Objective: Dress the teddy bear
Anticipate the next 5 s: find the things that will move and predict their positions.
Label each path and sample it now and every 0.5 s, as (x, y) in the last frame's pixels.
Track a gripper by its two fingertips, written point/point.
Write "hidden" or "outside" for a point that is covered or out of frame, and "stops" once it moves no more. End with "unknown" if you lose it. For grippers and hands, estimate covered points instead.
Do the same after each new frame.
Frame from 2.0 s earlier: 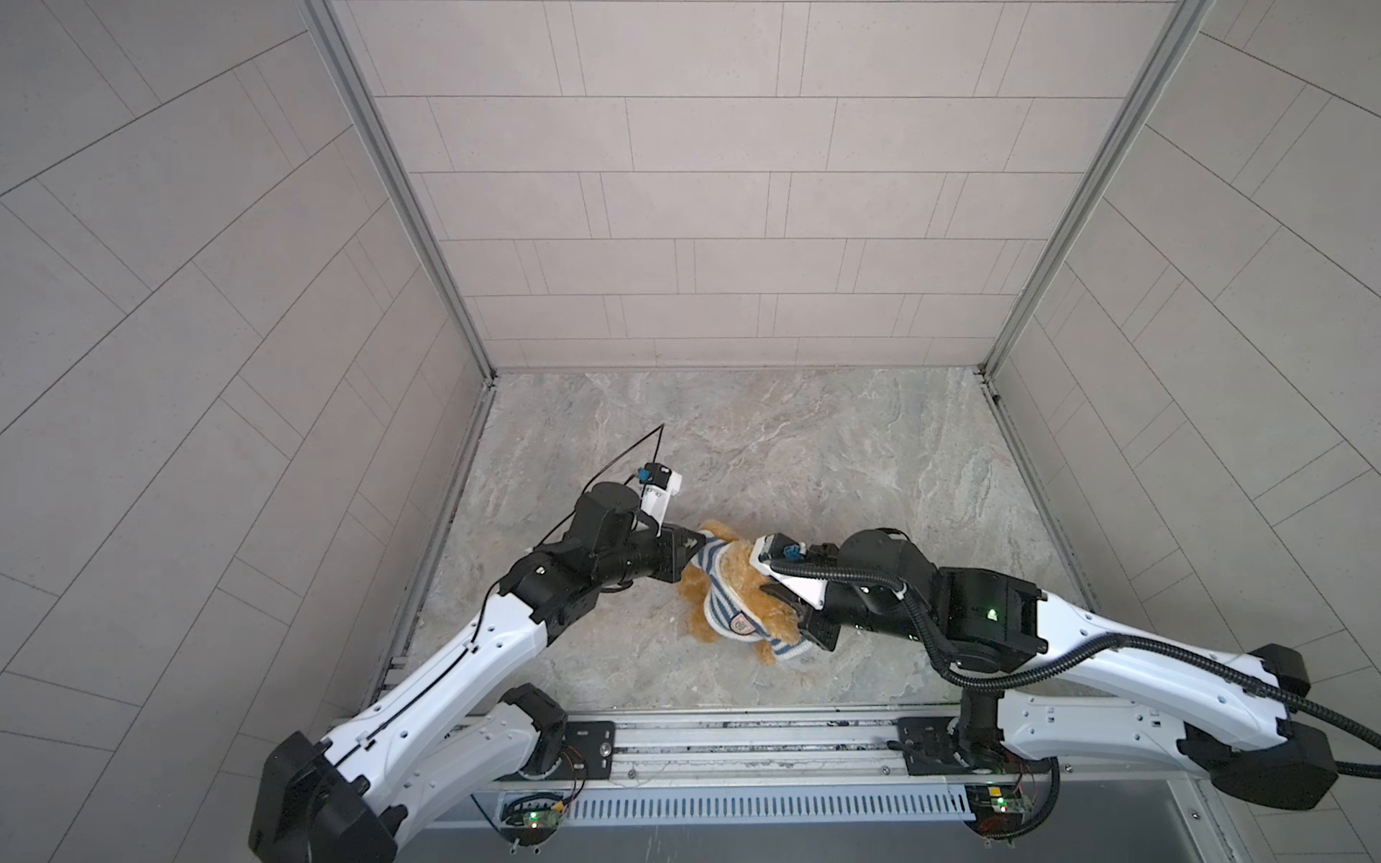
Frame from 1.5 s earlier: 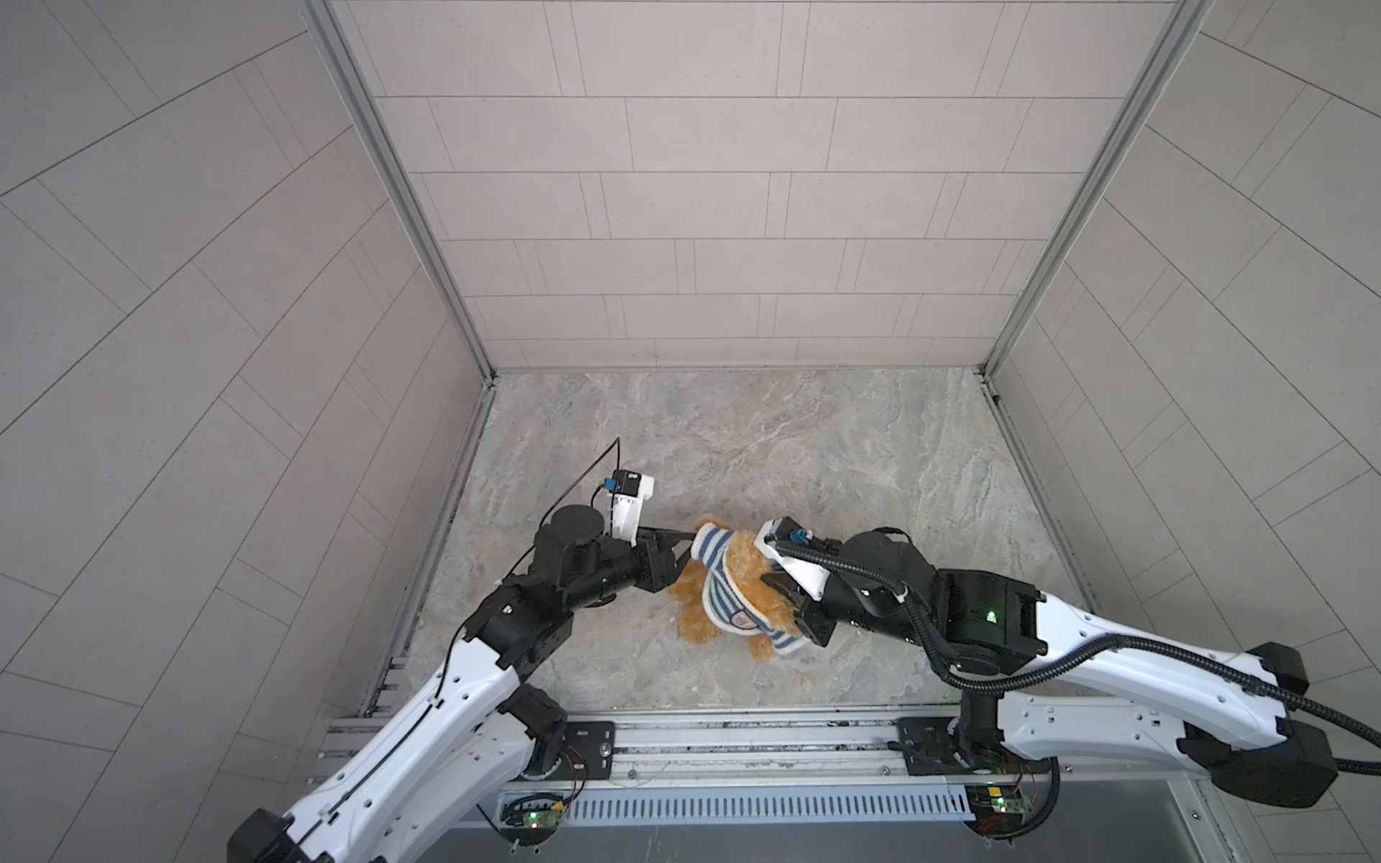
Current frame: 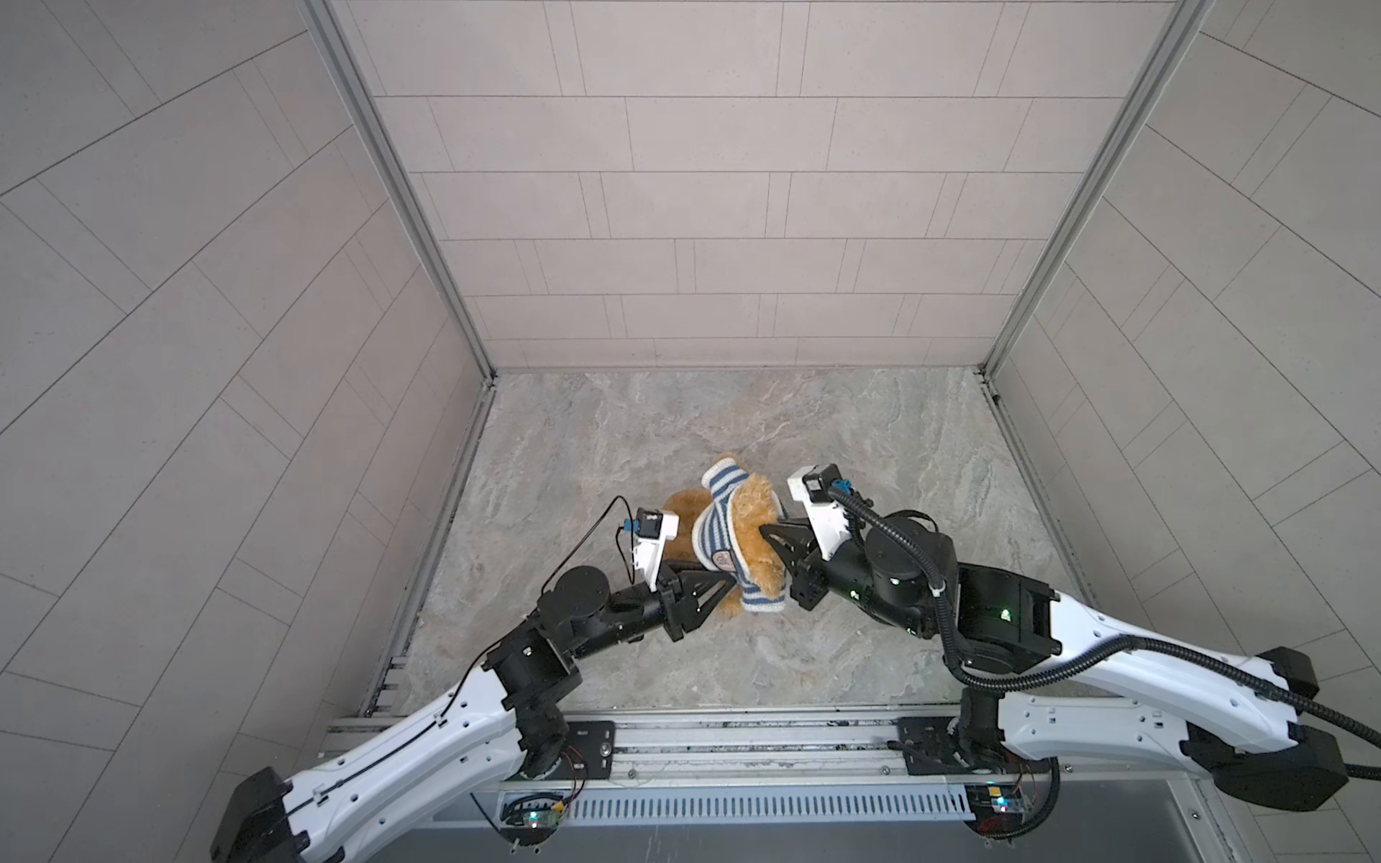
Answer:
brown teddy bear: (729, 535) (740, 526) (751, 520) (756, 520) (760, 524) (764, 532) (771, 566) (761, 583) (752, 595) stops
blue and white striped sweater: (727, 535) (731, 528) (742, 520) (746, 522) (749, 524) (753, 534) (762, 567) (753, 586) (746, 601) stops
left gripper: (734, 574)/(734, 580) (730, 563)/(730, 570) (721, 559)/(721, 565) (715, 553)/(715, 560) (716, 554)/(716, 561) (716, 553)/(716, 560) (717, 555)/(714, 564) (730, 548)/(725, 556) (735, 540)/(729, 549) (710, 534)/(708, 541) (704, 542)/(702, 548)
right gripper: (762, 526)/(760, 533) (763, 525)/(763, 531) (779, 539)/(779, 546) (786, 545)/(784, 551) (792, 552)/(790, 559) (797, 549)/(795, 556) (799, 549)/(796, 556) (789, 564)/(787, 572) (781, 576)/(779, 585) stops

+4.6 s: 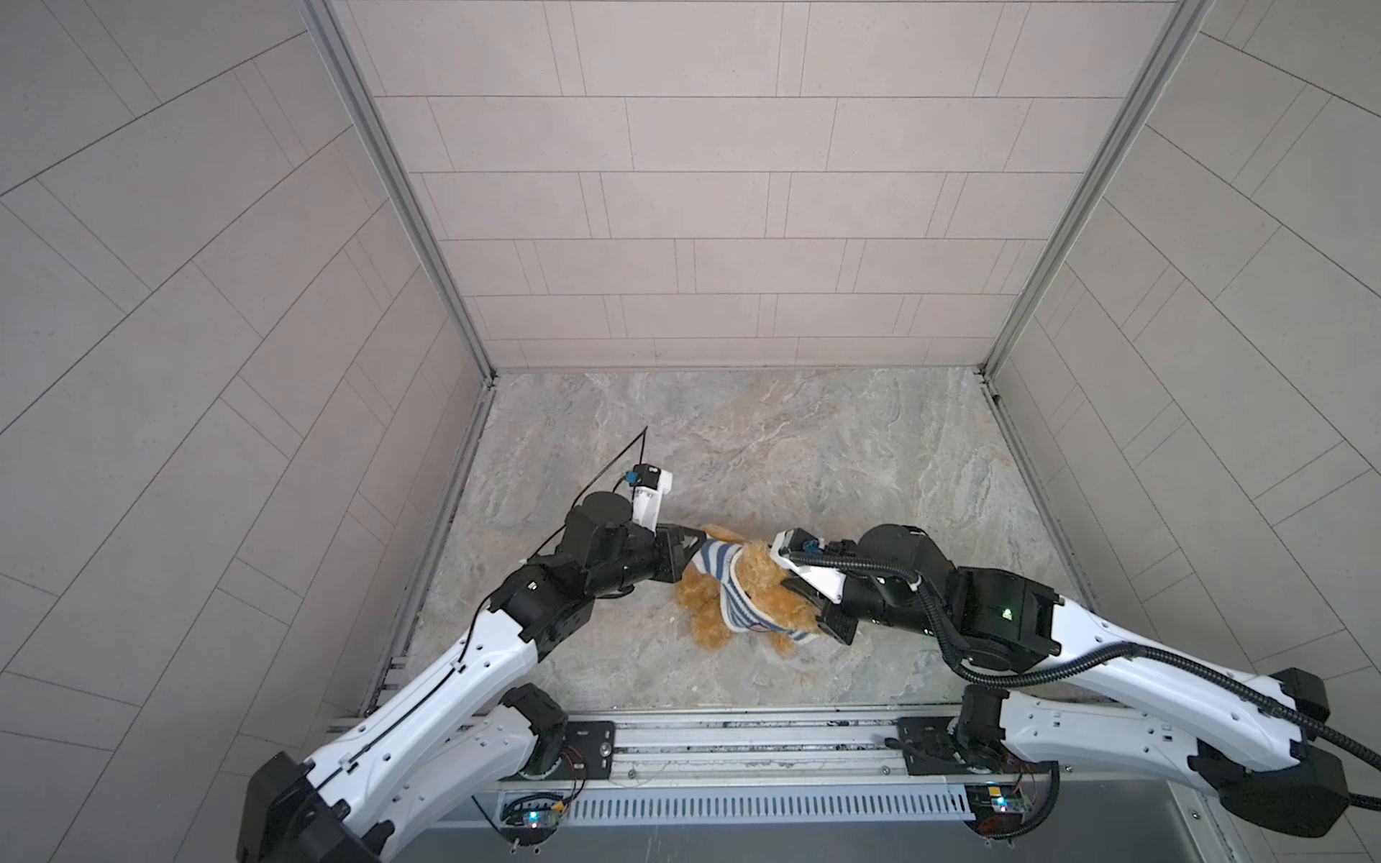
brown teddy bear: (747, 591) (749, 593) (742, 574) (749, 520) (744, 488) (741, 475) stops
blue and white striped sweater: (740, 595) (740, 598) (738, 578) (738, 522) (732, 487) (728, 470) (726, 466) (725, 467) (732, 456) (727, 459) (725, 467)
left gripper: (706, 533)/(703, 539) (703, 544)/(701, 550) (701, 535)/(699, 546) (688, 526)/(686, 535) (727, 556)/(732, 564) (740, 548)/(751, 555) (734, 532)/(746, 540) (728, 531)/(737, 541) (717, 524)/(720, 531) (708, 520)/(710, 526) (699, 520)/(701, 525)
right gripper: (783, 576)/(781, 585) (783, 580)/(783, 591) (775, 548)/(773, 557) (775, 507)/(773, 516) (767, 481)/(765, 489) (764, 470)/(762, 479) (763, 468)/(760, 476) (760, 471)/(758, 480) (758, 478)/(756, 486) (759, 488)/(757, 495) (767, 491)/(765, 500)

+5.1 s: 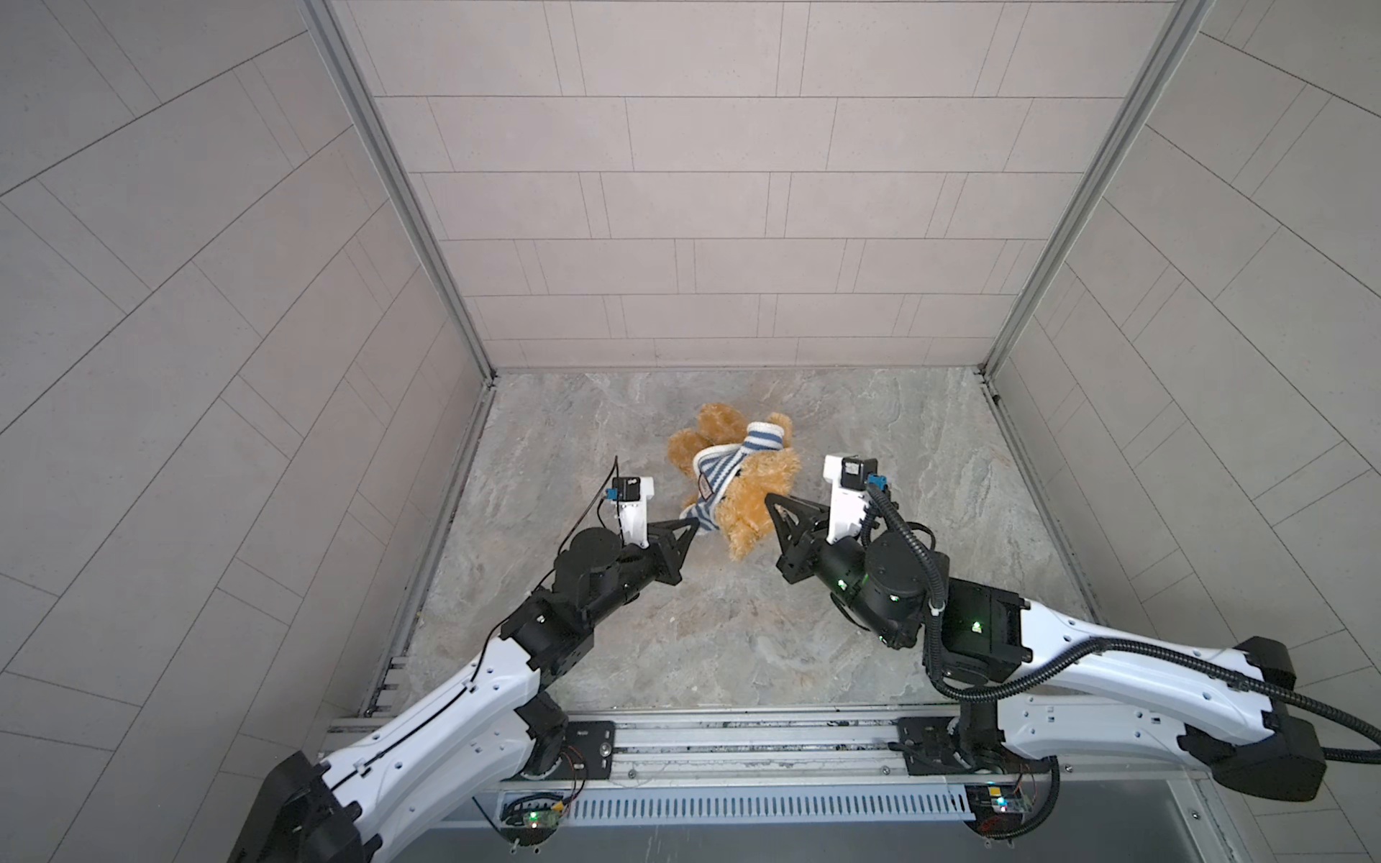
brown teddy bear: (736, 470) (749, 483) (757, 531) (728, 601) (730, 587) (733, 585) (732, 574) (729, 564) (721, 554) (718, 547) (720, 541)
blue and white striped sweater: (725, 468) (736, 481) (740, 535) (726, 609) (730, 601) (733, 595) (730, 580) (720, 569) (708, 559) (704, 551) (706, 545)
left gripper: (697, 520)/(699, 524) (710, 531)/(710, 537) (710, 548)/(716, 557) (698, 511)/(701, 520) (709, 538)/(709, 546) (701, 541)/(701, 547) (689, 538)/(689, 545) (685, 551)/(687, 559) (681, 557)/(687, 568) stops
right gripper: (768, 492)/(766, 501) (792, 485)/(790, 492) (775, 516)/(773, 522) (761, 561)/(756, 569) (758, 558)/(754, 567) (763, 552)/(761, 561) (771, 542)/(768, 549) (762, 536)/(759, 542) (749, 531)/(746, 538) stops

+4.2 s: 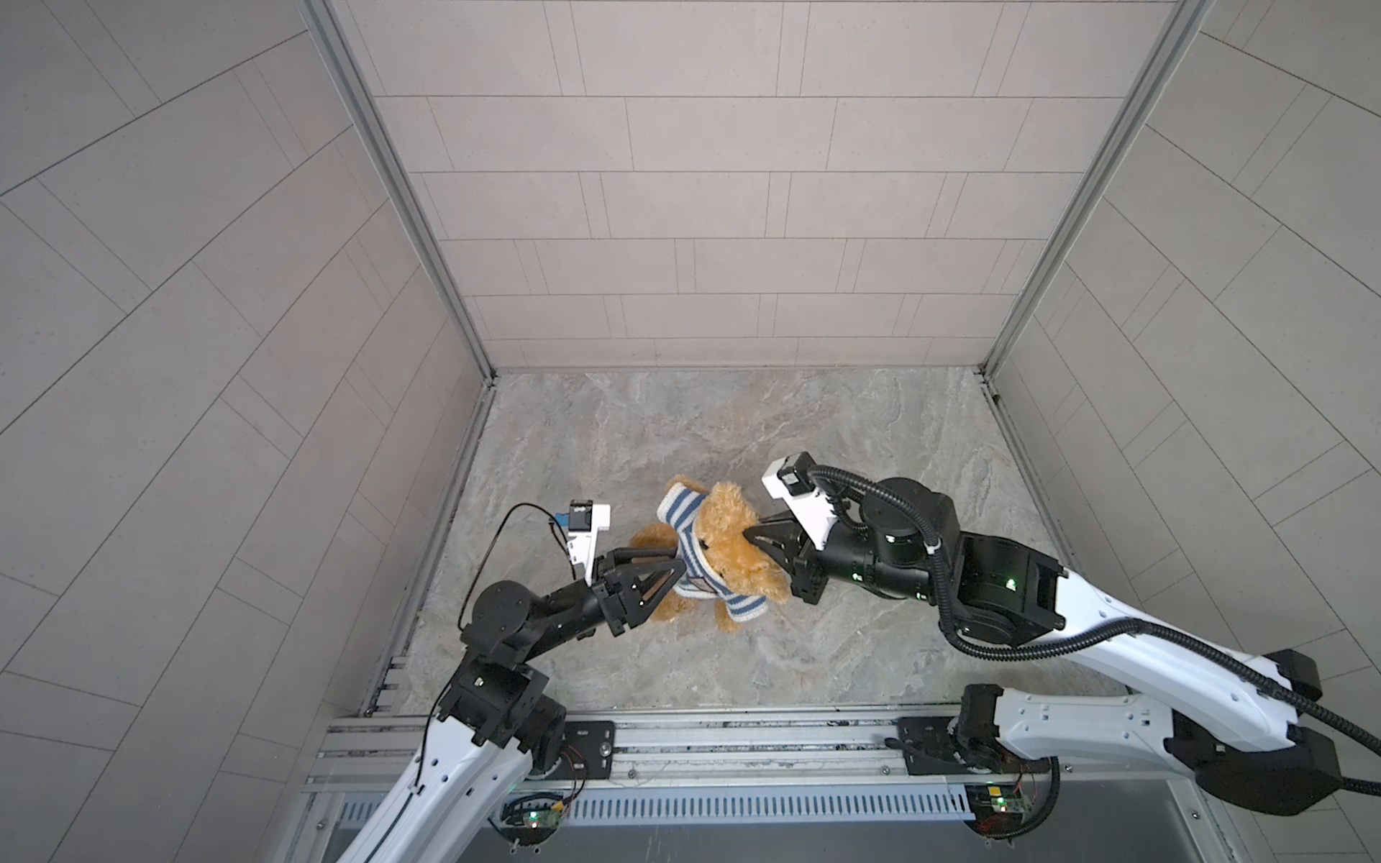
brown teddy bear: (716, 550) (719, 544) (721, 539) (723, 533) (730, 524) (733, 519) (753, 519) (762, 516) (744, 520) (736, 550) (741, 580)
blue and white striped sweater: (703, 554) (705, 549) (706, 543) (708, 537) (713, 528) (716, 525) (742, 524) (756, 521) (737, 526) (725, 551) (727, 573)
right gripper: (747, 529)/(742, 535) (752, 525)/(748, 531) (757, 521)/(754, 528) (762, 518)/(760, 524) (767, 516)/(765, 522) (775, 516)/(773, 522) (782, 507)/(780, 513) (785, 494)/(783, 501) (774, 494)/(772, 501) (760, 524)/(757, 532) (763, 562)/(762, 571)

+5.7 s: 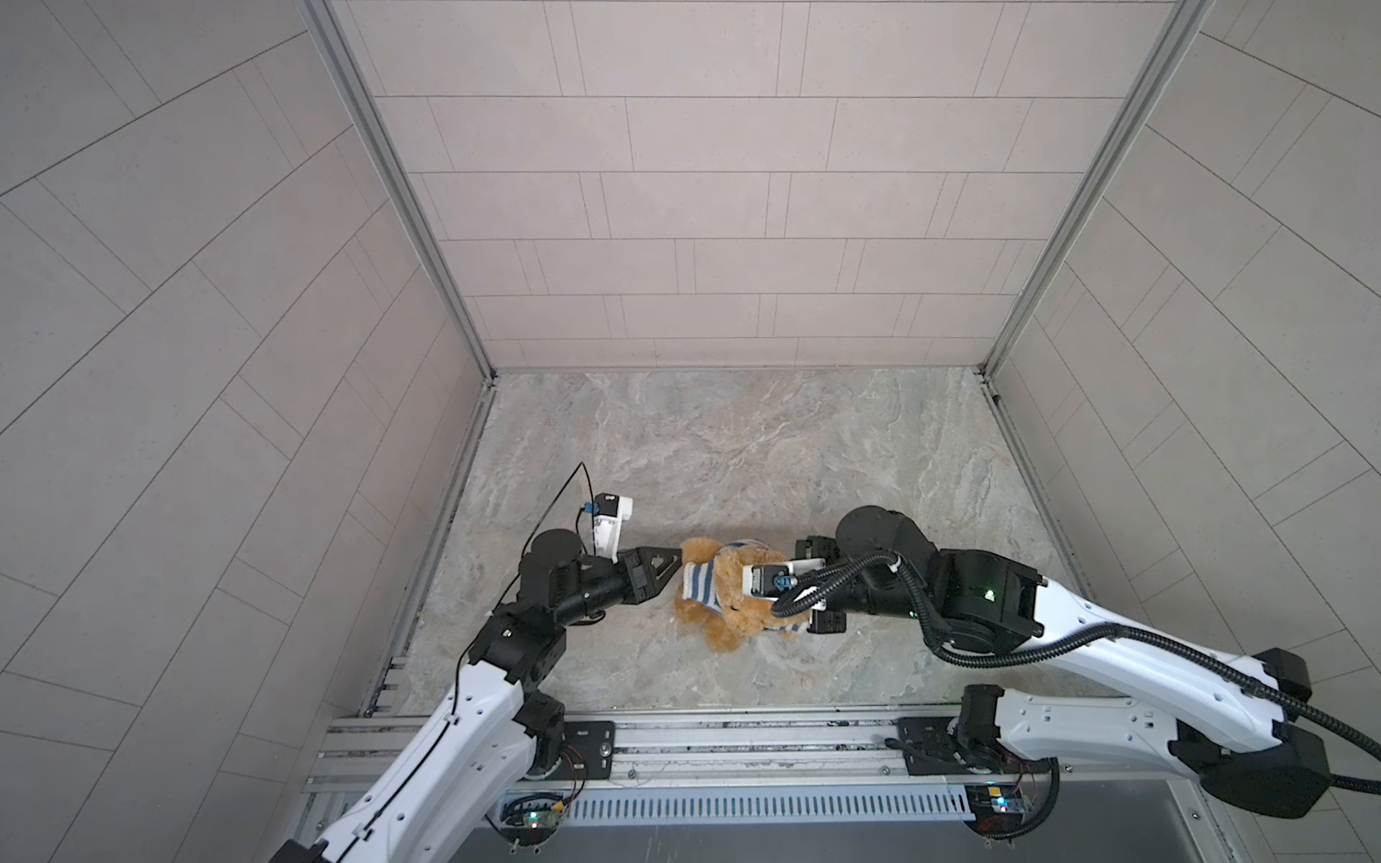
brown teddy bear: (734, 591) (732, 591) (729, 589) (713, 572) (687, 550) (683, 560) stops
blue and white striped sweater: (716, 583) (715, 580) (714, 575) (703, 562) (688, 552) (693, 556) (693, 561) stops
right gripper: (762, 578)/(762, 589) (762, 583)/(762, 593) (764, 581)/(764, 594) (766, 567)/(764, 591) (752, 554)/(748, 589) (732, 553)/(732, 584) (726, 554)/(727, 583) (721, 556)/(723, 581) stops

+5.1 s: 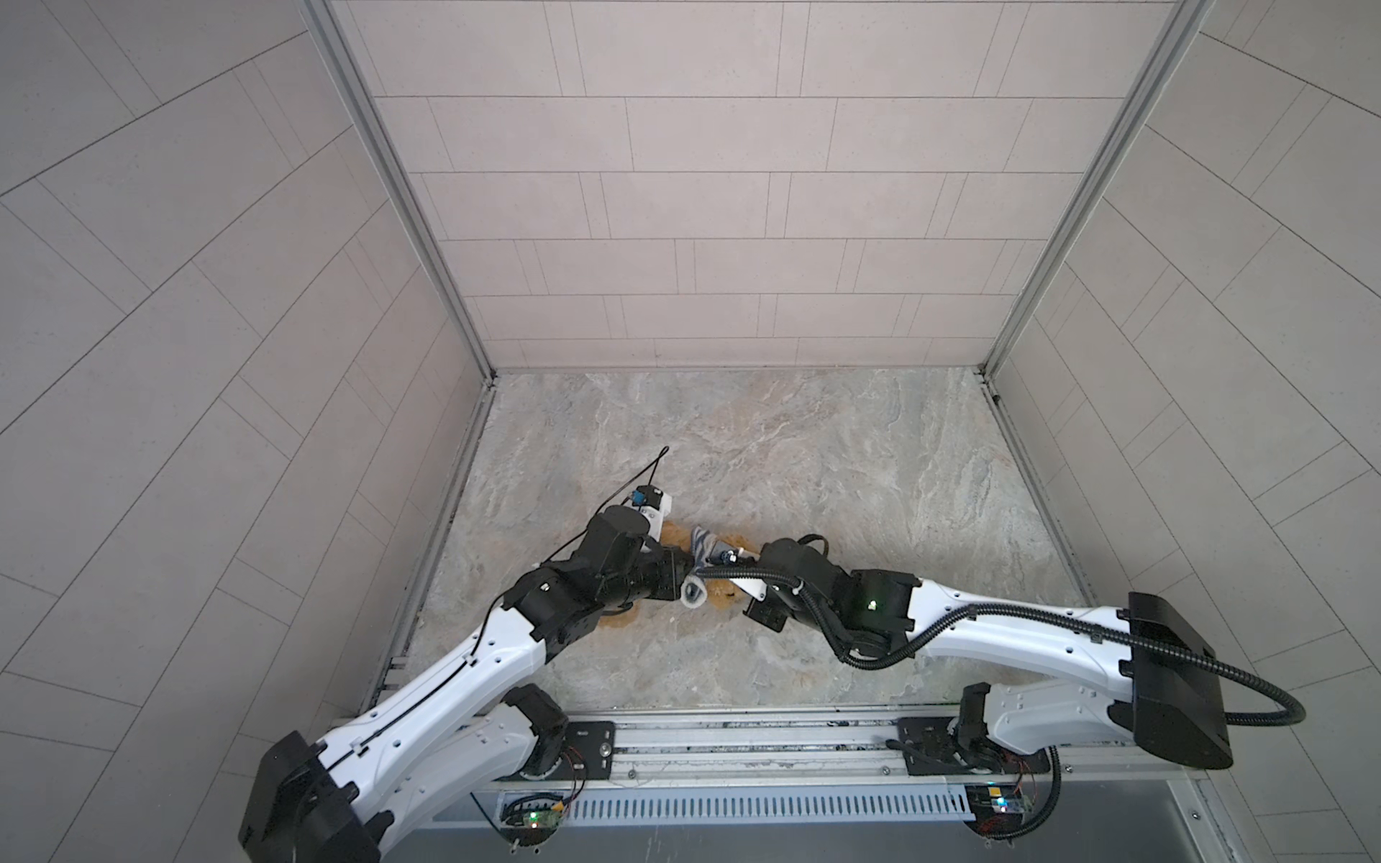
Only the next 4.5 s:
left gripper: (697, 554)/(695, 570) (699, 556)/(697, 568) (699, 558)/(697, 566) (682, 554)/(681, 560) (660, 554)/(660, 561) (646, 558)/(646, 565) (640, 560)/(640, 567) (646, 560)/(645, 566) (675, 560)/(673, 568) (703, 552)/(701, 565)
right gripper: (716, 565)/(719, 580) (715, 567)/(717, 580) (714, 567)/(716, 580) (721, 571)/(722, 582) (731, 573)/(731, 584) (744, 575)/(744, 586) (756, 575)/(756, 586) (757, 573)/(757, 584) (742, 570)/(742, 580) (736, 570)/(736, 580)

